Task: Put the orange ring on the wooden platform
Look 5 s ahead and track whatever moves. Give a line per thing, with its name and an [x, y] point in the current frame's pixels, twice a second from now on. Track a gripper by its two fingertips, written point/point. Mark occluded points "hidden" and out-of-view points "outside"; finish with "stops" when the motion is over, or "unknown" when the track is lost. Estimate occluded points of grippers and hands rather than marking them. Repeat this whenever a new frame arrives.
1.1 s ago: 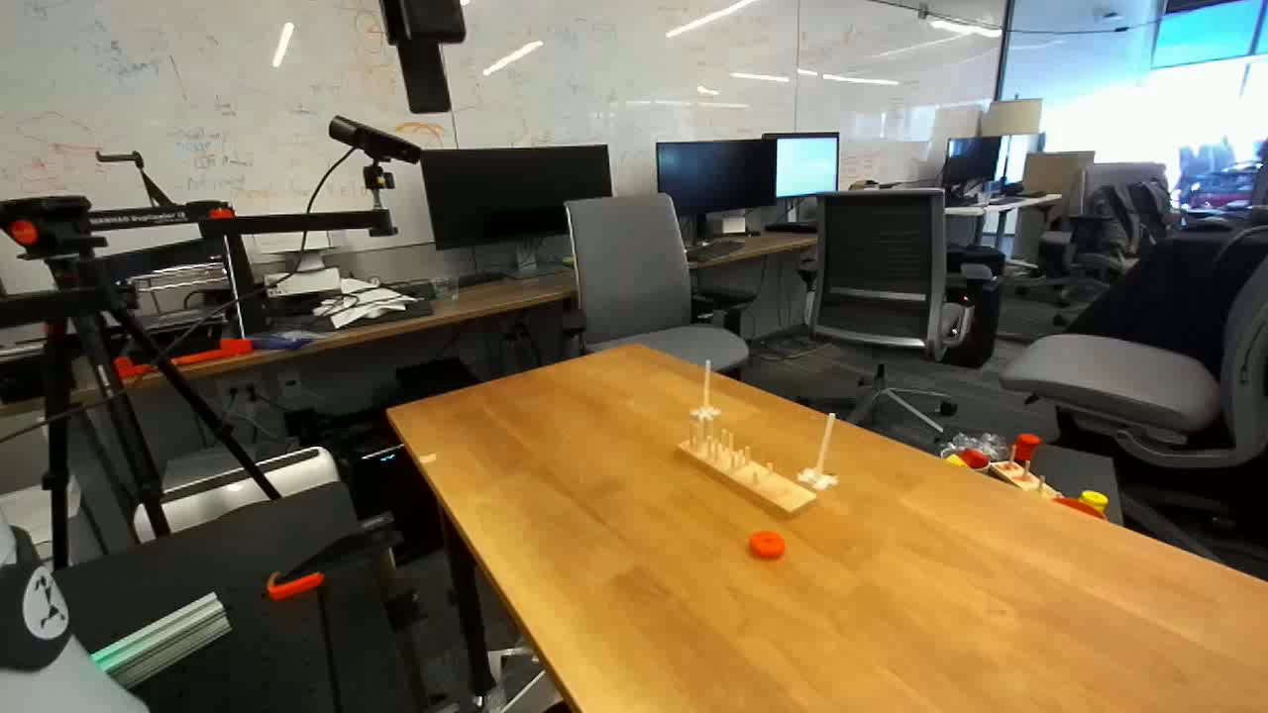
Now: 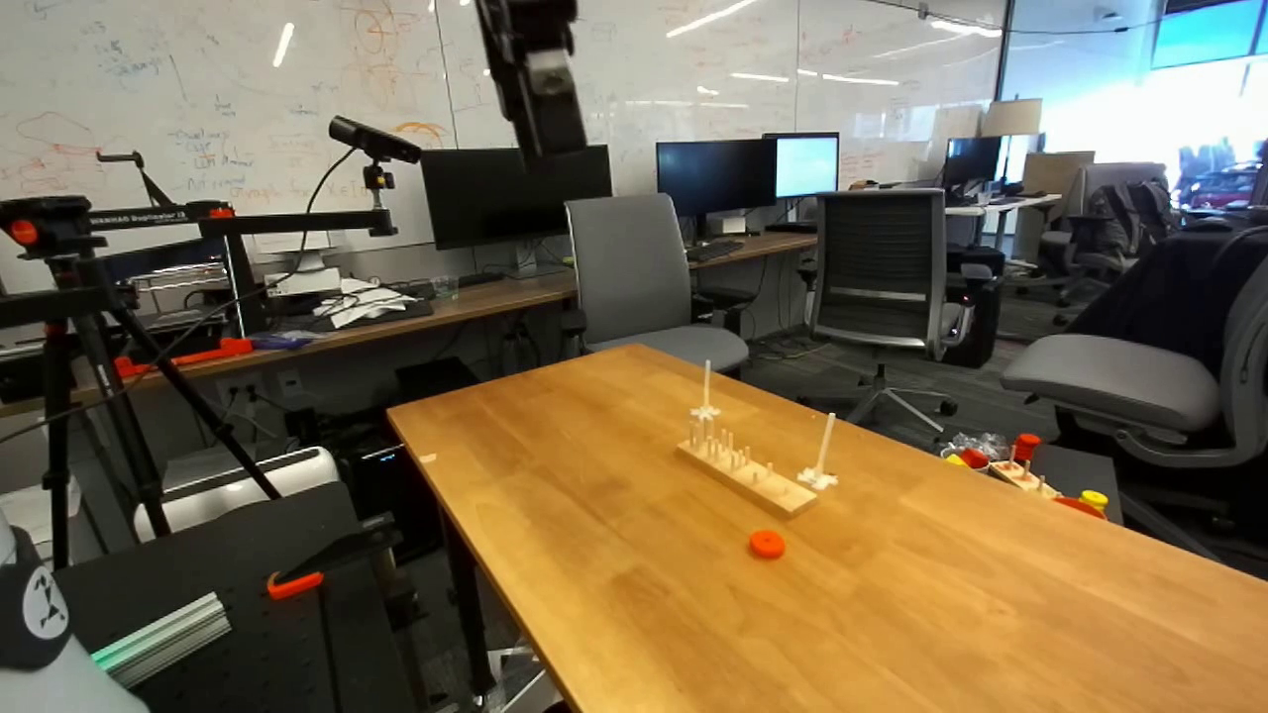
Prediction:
gripper: [574, 154]/[553, 182] [710, 342]/[685, 315] [725, 427]/[707, 387] [735, 459]/[717, 414] [762, 508]/[744, 465] [781, 538]/[766, 496] [773, 537]/[763, 496] [767, 552]/[762, 509] [765, 566]/[760, 523] [771, 561]/[766, 528] [779, 555]/[777, 535]

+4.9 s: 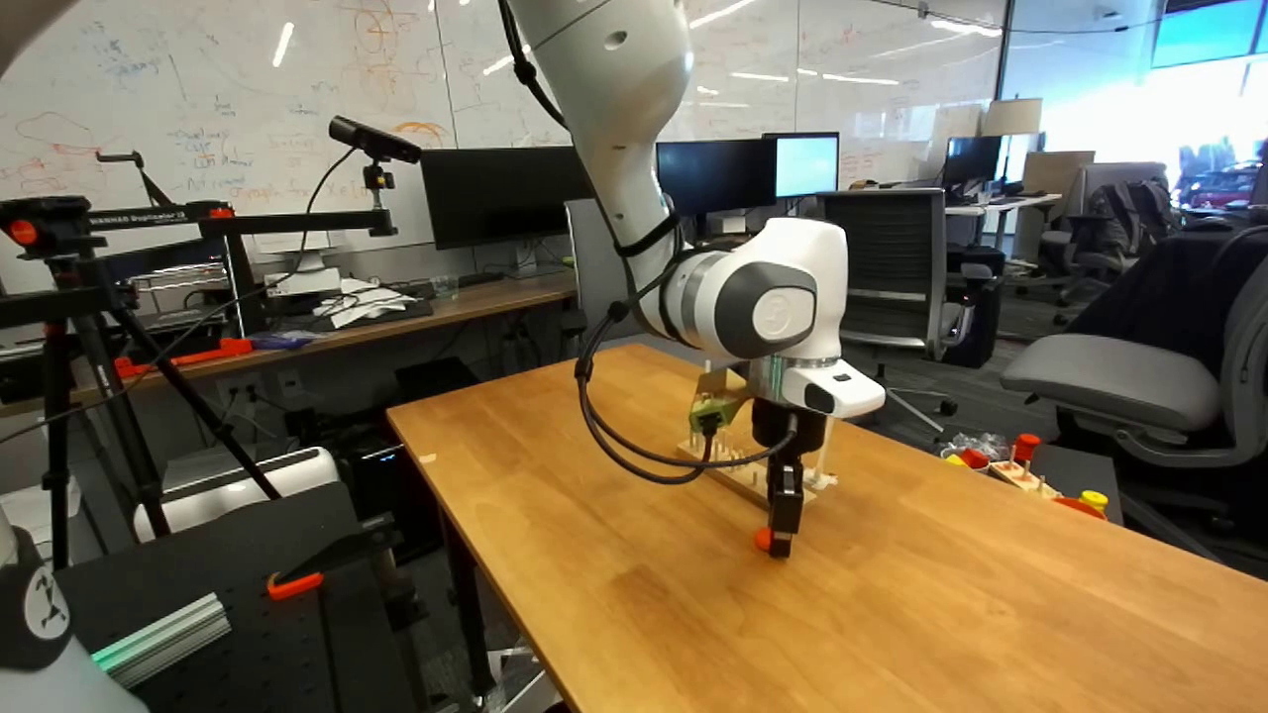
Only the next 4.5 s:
orange ring: [773, 539] [772, 523] [758, 467] [740, 450] [749, 459] [758, 467] [757, 467] stops
gripper: [779, 554]/[777, 534] [778, 539]/[776, 518] [766, 479]/[763, 460] [745, 462]/[742, 445] [758, 467]/[754, 451] [764, 479]/[760, 462] [763, 479]/[759, 462] [760, 486]/[755, 467] [763, 481]/[753, 445] [752, 418]/[738, 388]

